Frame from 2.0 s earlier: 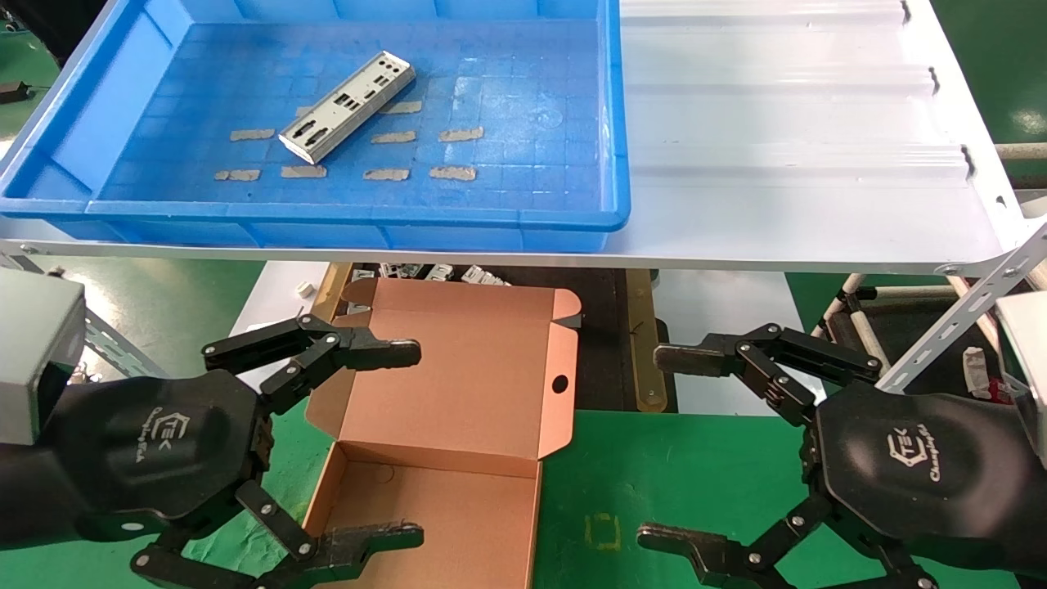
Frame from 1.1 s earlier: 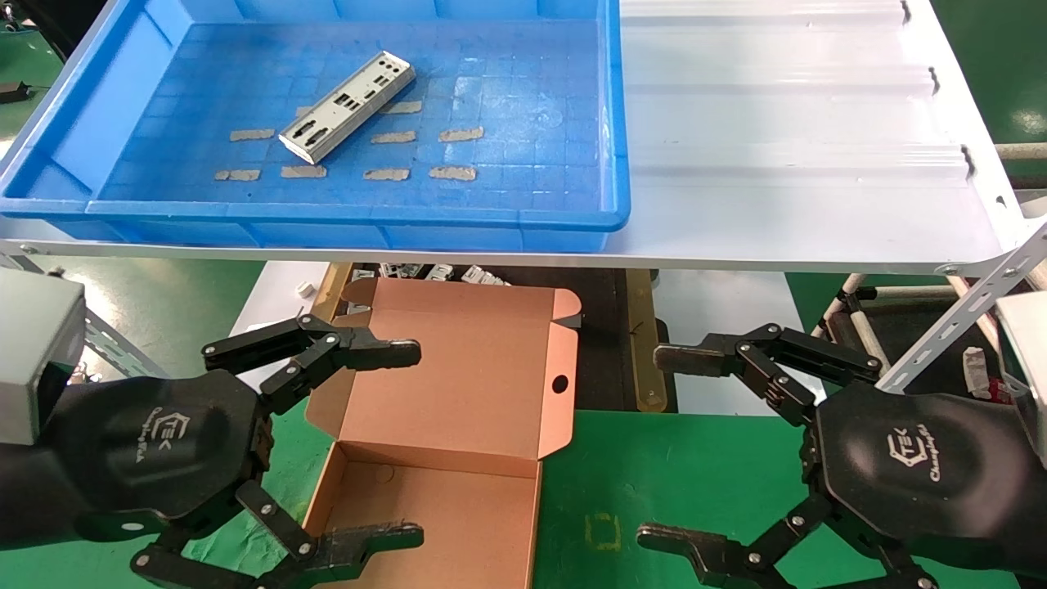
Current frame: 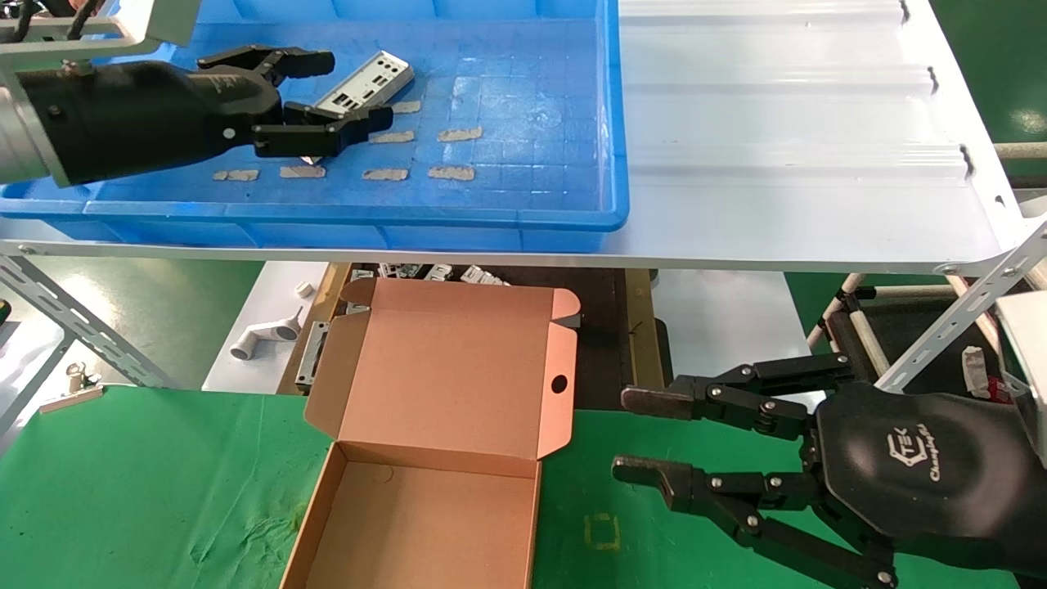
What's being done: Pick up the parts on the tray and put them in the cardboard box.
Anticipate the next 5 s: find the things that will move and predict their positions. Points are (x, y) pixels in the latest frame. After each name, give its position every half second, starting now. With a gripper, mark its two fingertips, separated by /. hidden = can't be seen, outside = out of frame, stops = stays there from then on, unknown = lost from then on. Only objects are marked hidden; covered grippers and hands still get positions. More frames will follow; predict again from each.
silver metal I/O shield plate: (347, 105) (347, 105) (347, 105) (347, 105) (347, 105) (347, 103) (346, 96) (344, 86) (340, 70) (352, 33) (365, 52)
left gripper: (334, 62)/(391, 118) (328, 66)/(387, 116) (322, 70)/(383, 113) (316, 74)/(380, 111) (310, 68)/(375, 102) (315, 71)/(372, 98) (327, 71)/(371, 92) (333, 64)/(371, 83) (339, 51)/(371, 69) (353, 3)/(383, 20) (365, 7)/(391, 56)
right gripper: (623, 399)/(613, 468) (622, 408)/(615, 459) (620, 418)/(617, 449) (618, 427)/(618, 440) stops

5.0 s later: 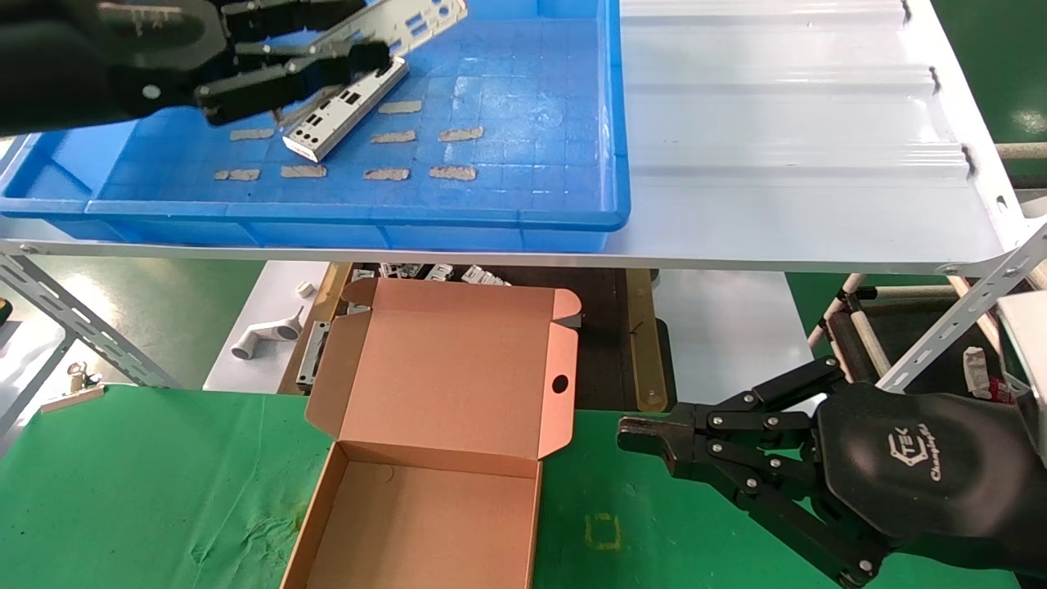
silver metal I/O shield plate: (365, 52) (386, 240) (398, 574) (411, 587) (415, 561) stops
left gripper: (365, 7)/(391, 56) (393, 200)/(398, 281) (419, 545)/(404, 587) (438, 563)/(425, 587) (440, 533)/(435, 579) (436, 505)/(433, 572) (441, 462)/(440, 560) (445, 422)/(445, 548) (445, 396)/(449, 535) (436, 375)/(442, 531) (423, 358)/(425, 537)
right gripper: (618, 427)/(618, 440) (618, 427)/(618, 440) (618, 427)/(618, 440) (618, 425)/(618, 438) (618, 425)/(618, 438) (618, 425)/(618, 438) (619, 419)/(617, 445) (620, 409)/(615, 455) (634, 382)/(620, 495) (647, 363)/(631, 524) (653, 359)/(637, 532)

